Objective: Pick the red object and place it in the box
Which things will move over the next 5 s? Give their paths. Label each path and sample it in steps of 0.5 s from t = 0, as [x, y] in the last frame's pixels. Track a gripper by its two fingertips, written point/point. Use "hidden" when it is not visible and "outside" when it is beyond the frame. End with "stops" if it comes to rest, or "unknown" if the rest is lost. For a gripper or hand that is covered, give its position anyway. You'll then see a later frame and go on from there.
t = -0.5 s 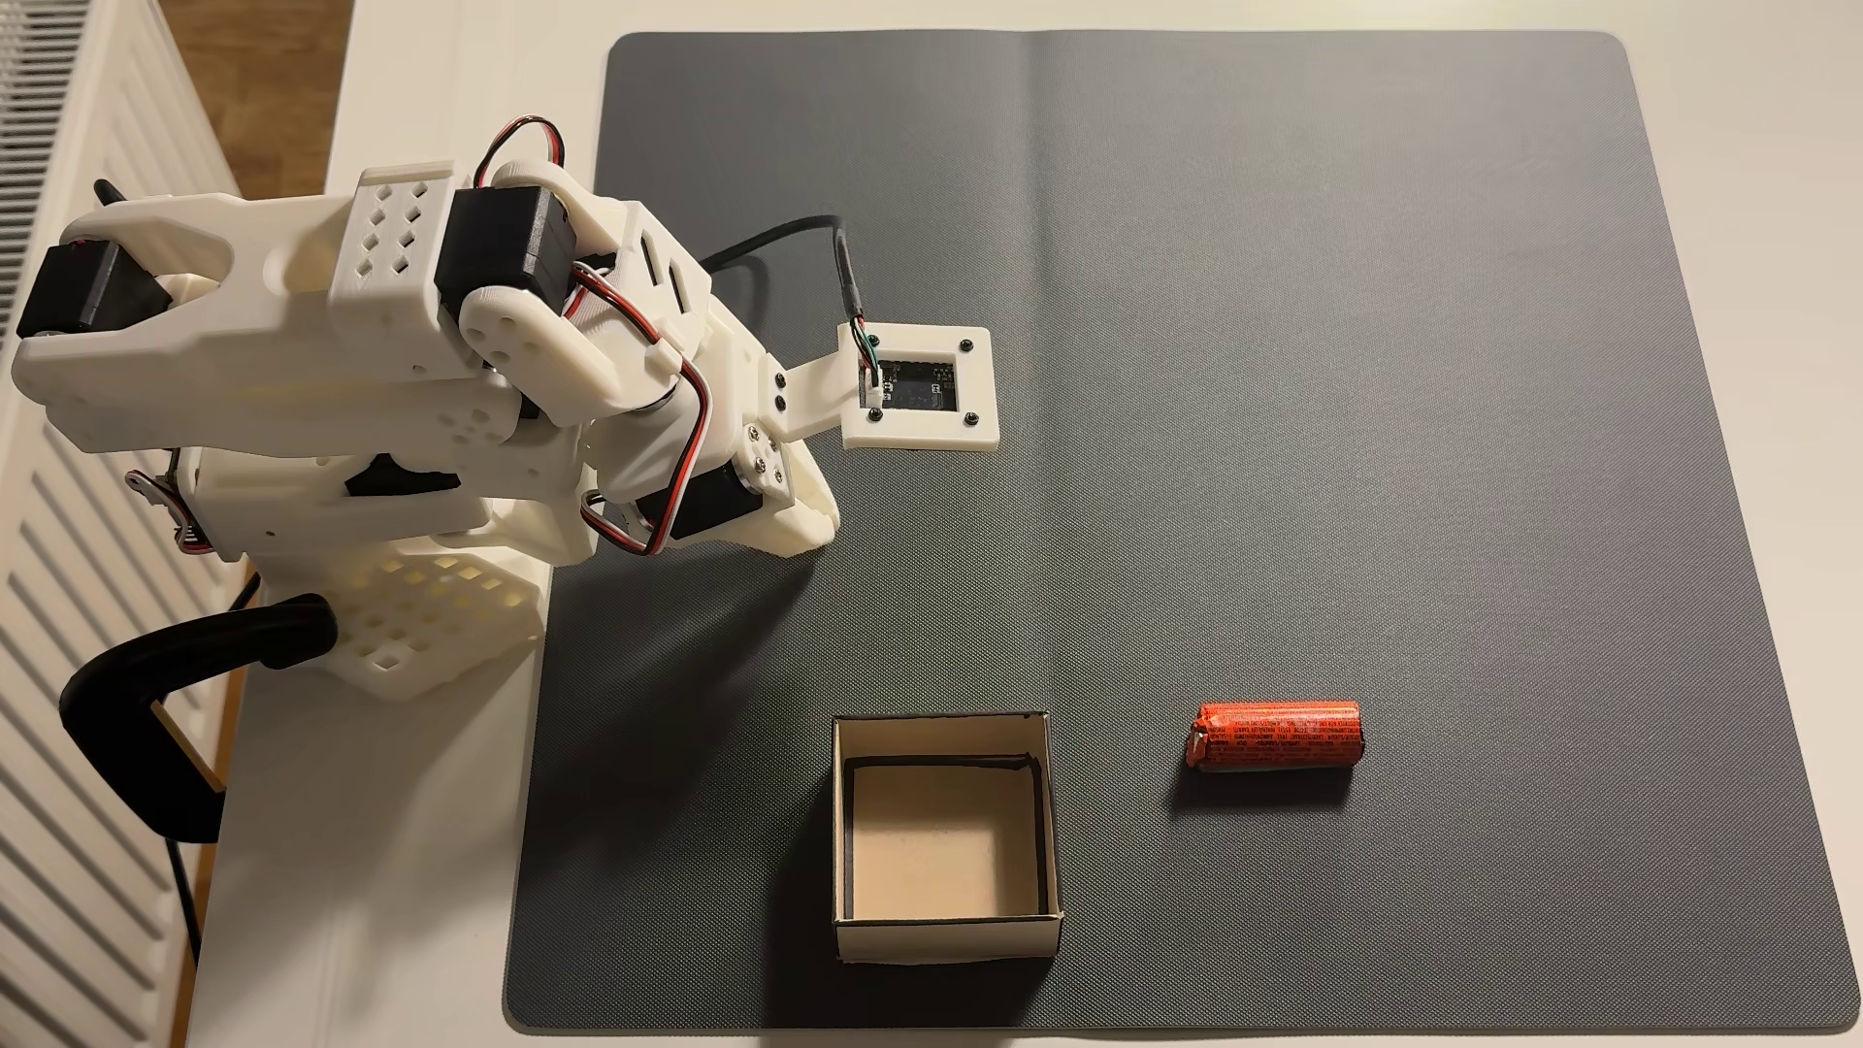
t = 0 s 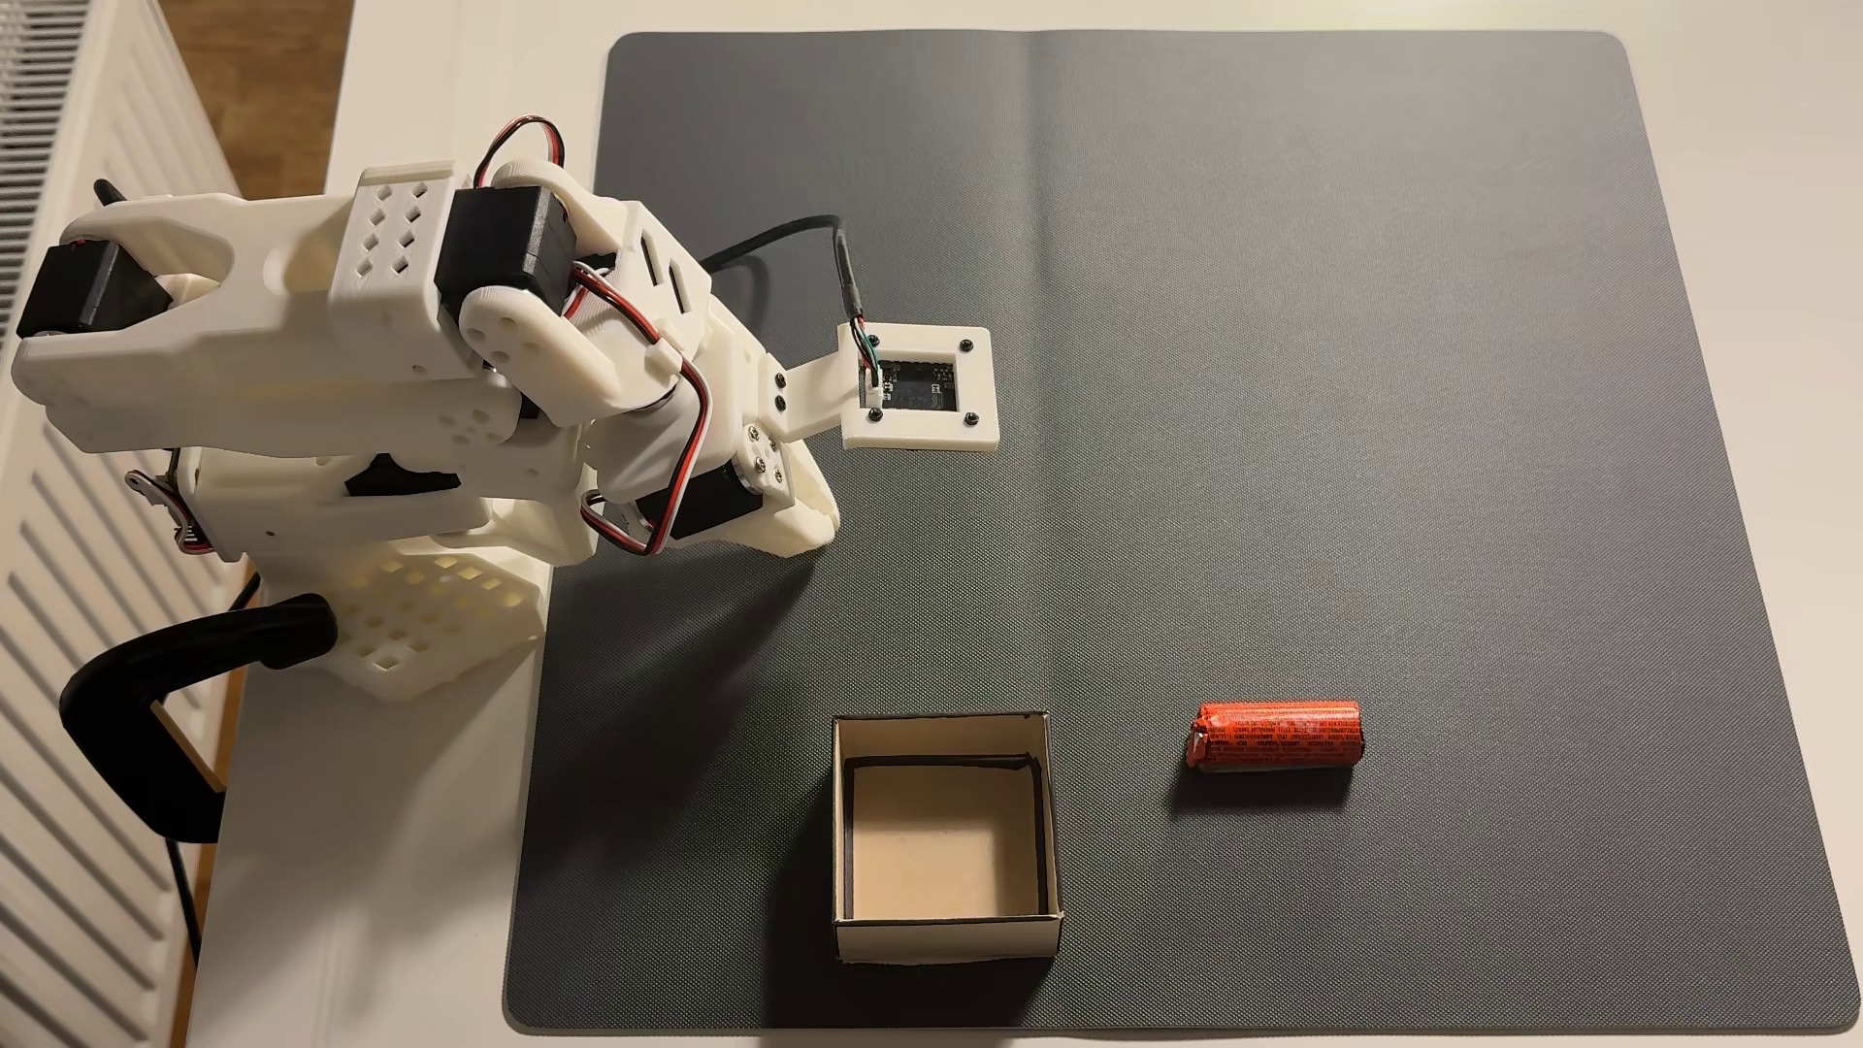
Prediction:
red cylindrical battery: [1275, 737] [1275, 737] [1275, 737] [1275, 737] [1275, 737] [1275, 737] [1275, 737] [1275, 737] [1275, 723] [1274, 689] [1215, 674]
gripper: [865, 578]/[865, 578] [865, 578]/[865, 578] [889, 575]/[889, 575] [1109, 472]/[1109, 472] [1100, 588]/[1100, 588] [1249, 682]/[1249, 682] [1321, 763]/[1339, 683] [1305, 766]/[1322, 685] [1296, 768]/[1308, 703] [1298, 771]/[1302, 739] [1295, 667]/[1298, 634]

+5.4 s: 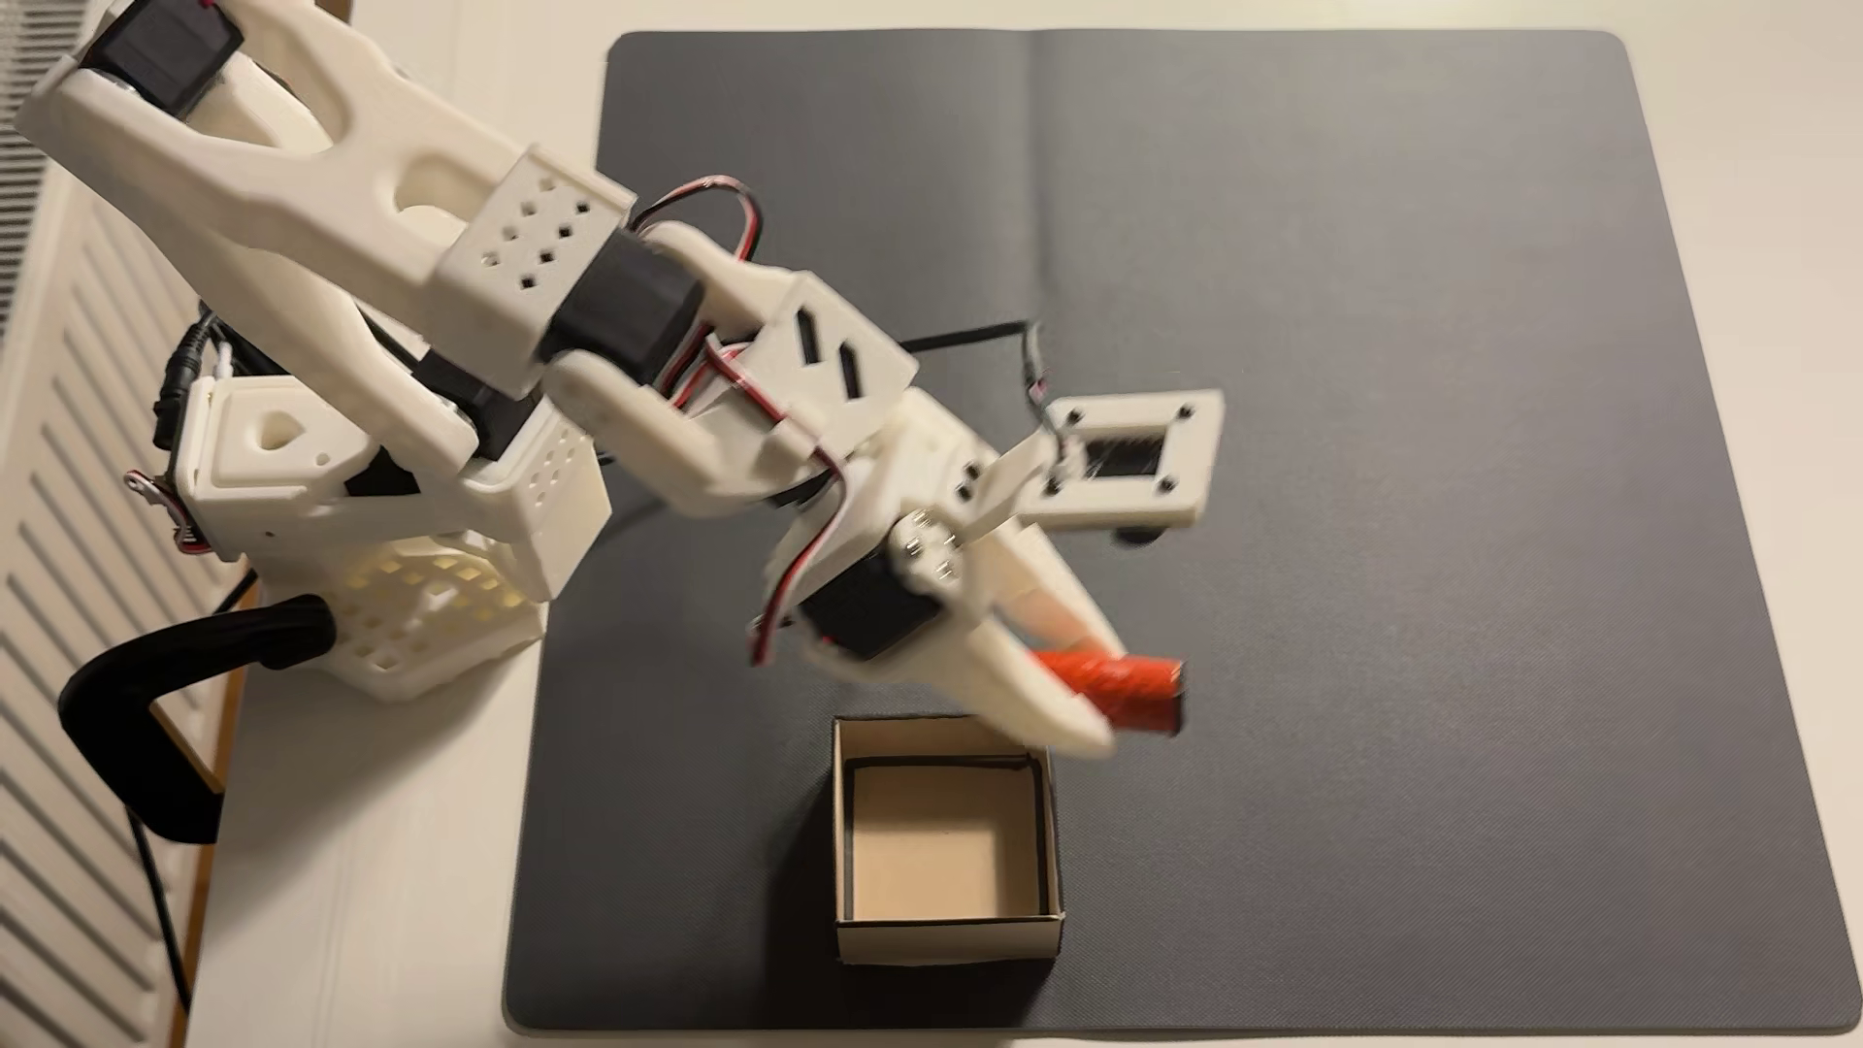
red cylindrical battery: [1100, 690] [993, 719] [983, 714] [972, 790] [969, 809] stops
gripper: [1129, 758]/[1140, 726] [1032, 775]/[1047, 744] [1019, 763]/[1039, 725] [1022, 764]/[1057, 695] [1082, 626]/[1082, 625] [1121, 425]/[1121, 425] [1067, 478]/[1067, 478] [932, 539]/[932, 539] [861, 557]/[861, 557] [855, 557]/[855, 557] [867, 538]/[867, 538]

